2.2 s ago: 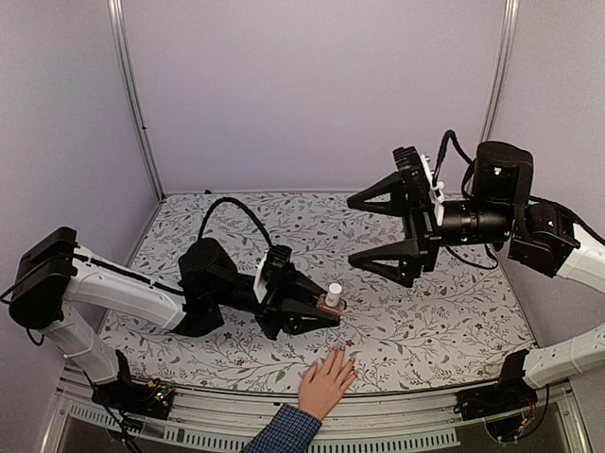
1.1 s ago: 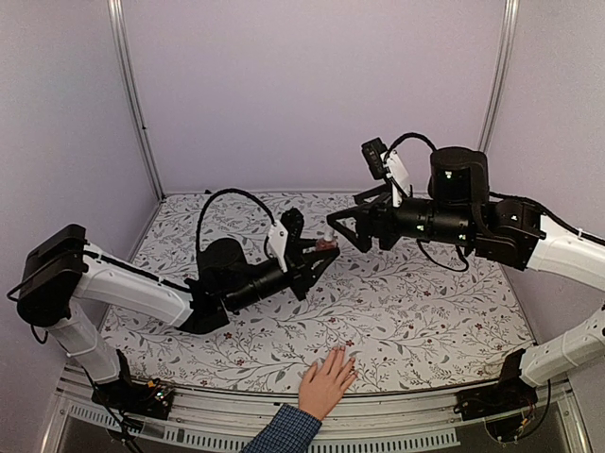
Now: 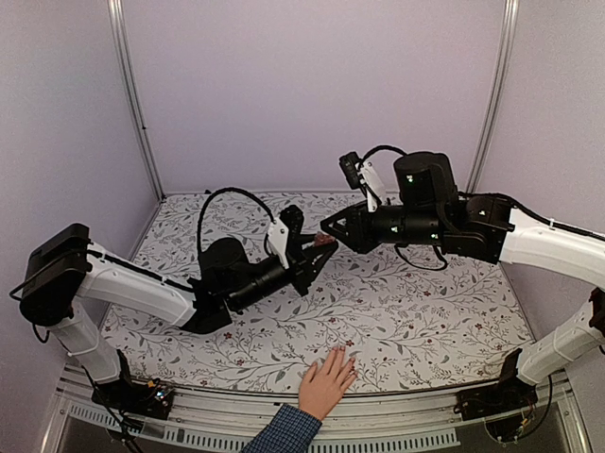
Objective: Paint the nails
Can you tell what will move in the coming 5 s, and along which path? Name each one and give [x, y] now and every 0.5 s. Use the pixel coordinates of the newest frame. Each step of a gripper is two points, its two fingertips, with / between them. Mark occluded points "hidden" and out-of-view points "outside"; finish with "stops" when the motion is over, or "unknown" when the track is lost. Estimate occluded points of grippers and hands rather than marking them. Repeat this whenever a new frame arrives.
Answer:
pink nail polish bottle: [323, 243] [324, 247] [324, 269] [330, 296] [328, 306] [329, 287] [334, 251] [337, 242] [337, 242] [337, 245] [338, 267]
white brush cap: [326, 229] [325, 232] [326, 252] [334, 280] [331, 292] [331, 273] [337, 237] [340, 227] [340, 227] [339, 230] [339, 250]
robot's left gripper: [330, 238]/[337, 245] [333, 242]/[338, 249] [338, 268]/[337, 279] [343, 304]/[336, 315] [345, 314]/[337, 325] [343, 288]/[339, 300] [342, 241]/[347, 249] [344, 239]/[351, 246] [342, 237]/[349, 244] [345, 242]/[351, 250] [351, 270]/[350, 282]
robot's right gripper: [324, 224]/[329, 222] [322, 228]/[326, 226] [324, 248]/[325, 243] [332, 281]/[329, 274] [338, 293]/[331, 278] [344, 276]/[336, 236] [332, 223]/[346, 206] [332, 216]/[344, 211] [335, 218]/[338, 216] [332, 224]/[335, 221] [331, 247]/[332, 241]

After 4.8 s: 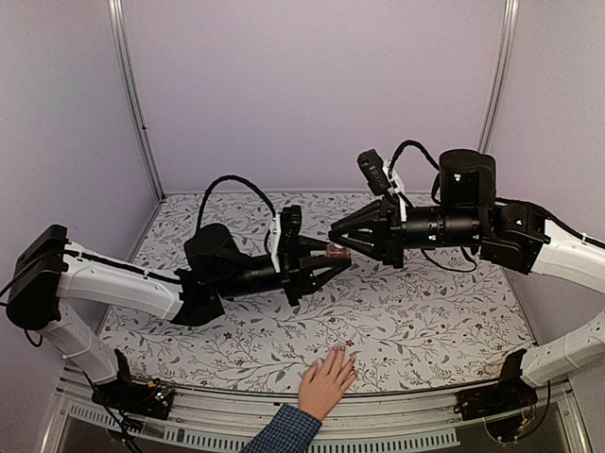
pink nail polish bottle: [337, 252] [338, 285] [336, 291] [333, 297] [330, 297] [327, 293] stops
white brush cap: [337, 236] [341, 267] [339, 274] [337, 281] [335, 282] [332, 278] [331, 275] [331, 275] [332, 272] [334, 270] [335, 266]
robot's left gripper: [349, 254]/[351, 264] [353, 290]/[348, 302] [353, 294]/[349, 306] [346, 302]/[341, 314] [344, 300]/[339, 312] [340, 294]/[336, 306] stops
robot's right gripper: [331, 233]/[333, 228] [334, 267]/[332, 260] [335, 275]/[329, 250] [339, 277]/[333, 244] [340, 284]/[334, 259] [337, 284]/[332, 267] [334, 286]/[329, 270] [332, 285]/[329, 272] [331, 277]/[329, 271] [332, 276]/[330, 269] [334, 273]/[332, 266]

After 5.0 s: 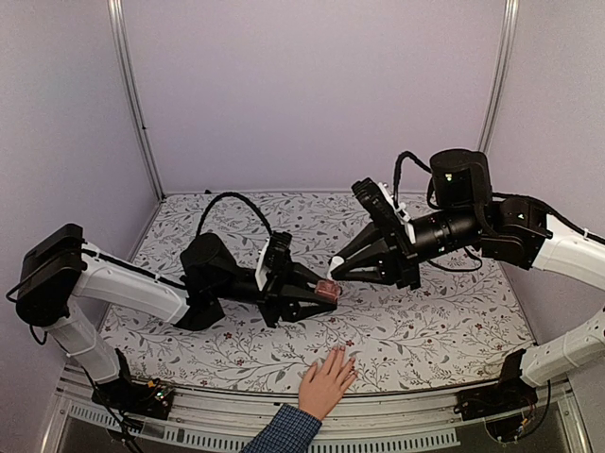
white brush cap: [335, 266] [335, 265] [335, 264] [335, 263] [336, 261] [337, 261] [338, 263] [340, 261] [343, 254] [342, 251] [339, 255]
robot's right gripper: [334, 273]/[332, 266] [333, 270]/[332, 264] [333, 269]/[332, 263] [334, 268]/[333, 261] [334, 266]/[333, 260] [336, 263]/[335, 257] [337, 267]/[336, 260] [338, 270]/[336, 263] [342, 257]/[341, 249] [340, 255]/[339, 248] [335, 260]/[334, 253]

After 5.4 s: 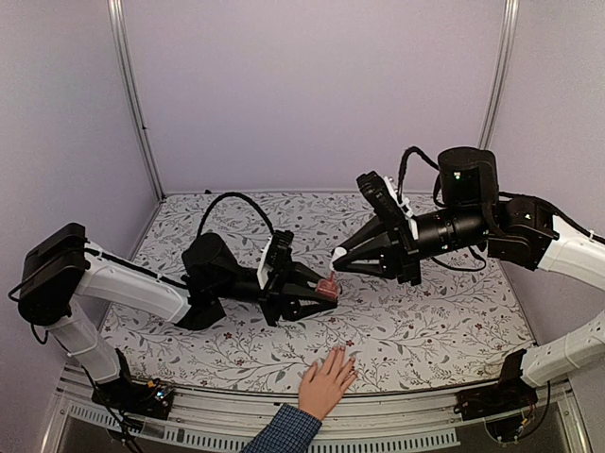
pink nail polish bottle: [327, 288] [327, 287] [327, 287] [321, 286] [307, 276] [295, 266] [291, 261] stops
white brush cap: [337, 259] [340, 254] [345, 246] [354, 258] [362, 289] [371, 318] [375, 331] [377, 337] [376, 340] [373, 349] [371, 353]
robot's left gripper: [339, 291]/[336, 302] [339, 291]/[336, 301] [339, 290]/[336, 300] [332, 289]/[329, 299] [314, 279]/[312, 288] [305, 270]/[304, 279] [298, 263]/[298, 270] stops
robot's right gripper: [336, 263]/[335, 256] [336, 260]/[335, 254] [343, 250]/[343, 243] [351, 266]/[351, 260] [356, 293]/[357, 288] [370, 320]/[371, 317] [376, 334]/[377, 331] [377, 336]/[378, 334] [377, 343]/[379, 341] [374, 349]/[375, 347] [370, 352]/[373, 350]

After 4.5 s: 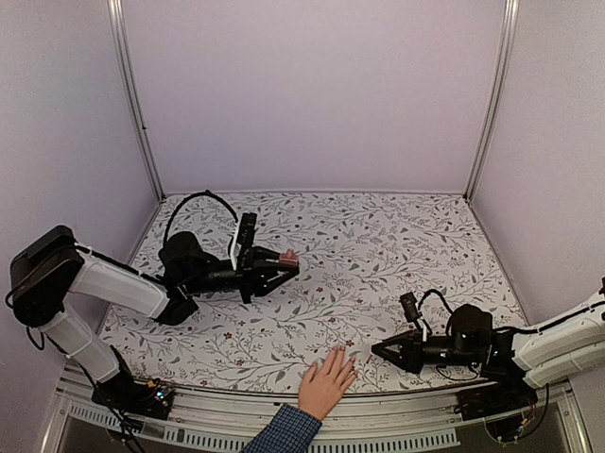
white brush cap: [373, 348] [371, 353] [368, 354] [366, 355] [364, 354] [363, 353] [365, 352] [367, 353] [365, 355] stops
robot's right gripper: [374, 348]/[376, 346] [371, 352]/[373, 350] [368, 354]/[370, 352] [366, 355]/[368, 353] [364, 353]/[366, 352] [363, 354]/[365, 352] [364, 354]/[367, 353] [367, 353]/[369, 352] [366, 354]/[368, 353] stops

